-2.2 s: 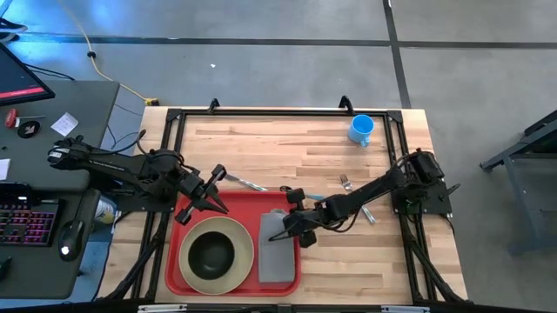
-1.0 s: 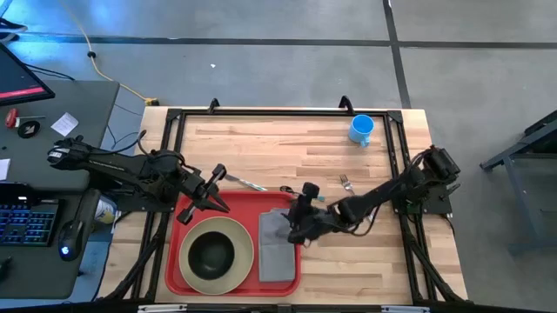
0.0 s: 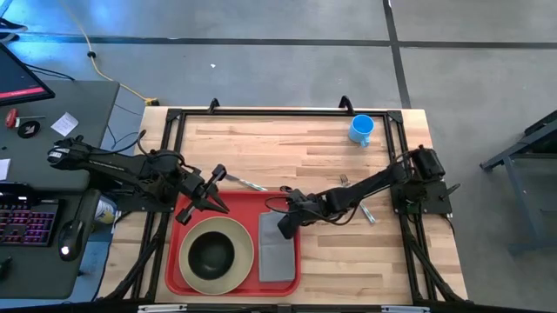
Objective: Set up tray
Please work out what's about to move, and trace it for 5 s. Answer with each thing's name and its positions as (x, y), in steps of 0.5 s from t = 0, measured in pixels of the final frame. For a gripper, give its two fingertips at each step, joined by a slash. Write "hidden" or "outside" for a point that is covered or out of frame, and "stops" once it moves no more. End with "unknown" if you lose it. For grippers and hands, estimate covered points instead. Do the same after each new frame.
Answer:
robot's right gripper: (280, 222)/(289, 214) (274, 221)/(277, 217) (266, 239)/(266, 238) (277, 216)/(277, 216) (271, 217)/(274, 211) (280, 238)/(281, 229) (277, 258)/(277, 249) (280, 251)/(280, 242) (281, 244)/(282, 235) (280, 233)/(280, 224) (286, 229)/(287, 221)

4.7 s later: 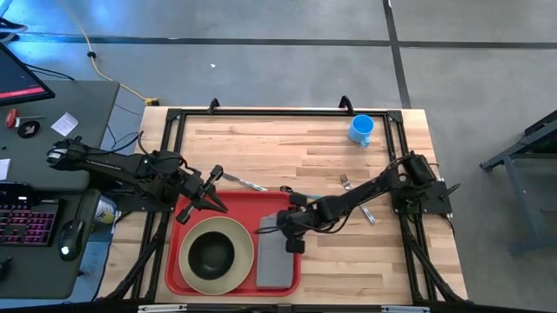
robot's right gripper: (283, 230)/(284, 221) (284, 229)/(284, 221) (280, 223)/(282, 214) (278, 221)/(279, 212) (321, 203)/(325, 196) (349, 204)/(354, 196) (351, 194)/(358, 187) stops

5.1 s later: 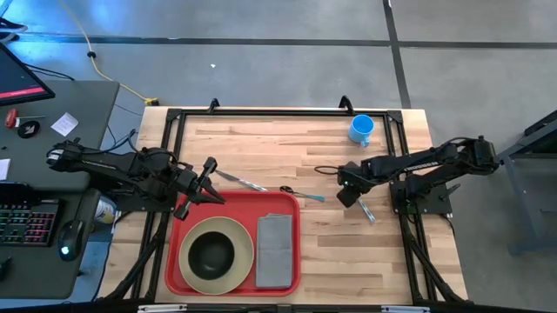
silver fork: (358, 198) (358, 198) (358, 198) (358, 198) (358, 198) (358, 198) (358, 198) (357, 199) (355, 203) (339, 211) (309, 220)
robot's left gripper: (225, 201)/(223, 204) (225, 201)/(223, 205) (225, 201)/(223, 205) (225, 202)/(223, 206) (228, 189)/(227, 193) (211, 181)/(210, 185) (216, 186)/(215, 190) (228, 191)/(227, 194) (226, 189)/(225, 192) (224, 184)/(222, 188) (209, 188)/(207, 192)
robot's right gripper: (350, 192)/(355, 188) (350, 191)/(354, 187) (349, 191)/(353, 188) (349, 193)/(353, 190) (351, 193)/(355, 190) (350, 194)/(356, 191) (350, 193)/(355, 190) (350, 197)/(353, 195) (349, 201)/(350, 201) (330, 204)/(330, 204) (295, 212)/(295, 212)

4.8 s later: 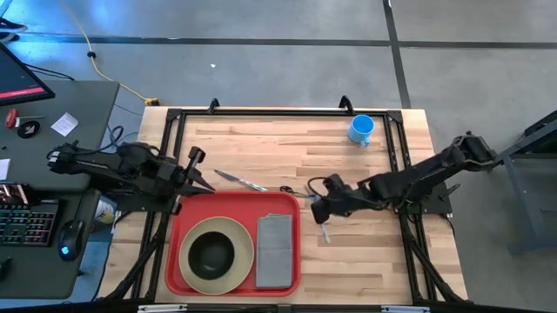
silver fork: (319, 215) (292, 227) (265, 240) (265, 247) (265, 249) (268, 248) stops
robot's right gripper: (313, 206)/(313, 206) (268, 223)/(268, 223) (263, 231)/(263, 231) (261, 238)/(261, 238) (262, 241)/(262, 241) (263, 240)/(266, 239) (262, 241)/(266, 240) (261, 240)/(265, 239) (258, 239)/(263, 238) (264, 237)/(269, 236) (274, 231)/(280, 228)

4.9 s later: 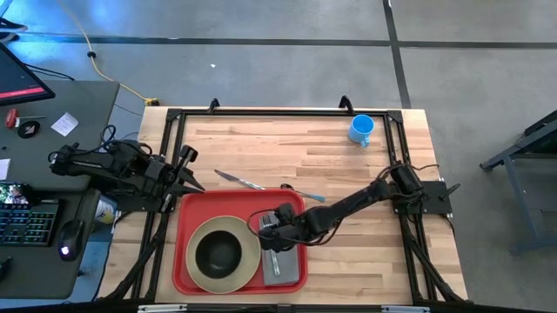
robot's left gripper: (205, 189)/(203, 193) (205, 189)/(203, 193) (205, 189)/(203, 193) (205, 189)/(203, 193) (206, 189)/(204, 193) (206, 189)/(204, 193) (208, 186)/(206, 191) (211, 186)/(209, 190) (218, 179)/(217, 183) (227, 182)/(226, 185) (227, 182)/(226, 186)
robot's right gripper: (271, 232)/(277, 230) (283, 243)/(287, 237) (281, 260)/(282, 253) (275, 261)/(276, 254) (275, 264)/(276, 257) (281, 253)/(283, 246) (300, 210)/(301, 204) (297, 184)/(298, 182) (314, 190)/(314, 189) (311, 196)/(312, 190) (306, 197)/(307, 194)

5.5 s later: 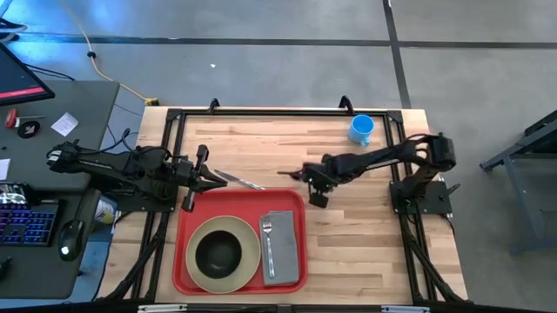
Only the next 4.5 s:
spoon with teal handle: (311, 183) (312, 164) (312, 164) (312, 164) (312, 164) (312, 170) (296, 210) (281, 231) (278, 242) (280, 243)
robot's left gripper: (227, 182)/(226, 186) (226, 183)/(225, 187) (225, 181)/(224, 185) (225, 181)/(224, 185) (225, 181)/(224, 185) (225, 181)/(224, 185) (217, 182)/(216, 186) (209, 183)/(207, 187) (202, 182)/(201, 187) (198, 186)/(196, 190)
robot's right gripper: (316, 186)/(316, 185) (318, 189)/(318, 189) (307, 164)/(311, 159) (308, 163)/(311, 159) (308, 165)/(308, 165) (310, 170)/(310, 170) (292, 208)/(292, 208) (278, 228)/(278, 228) (273, 242)/(273, 242) (280, 242)/(280, 242)

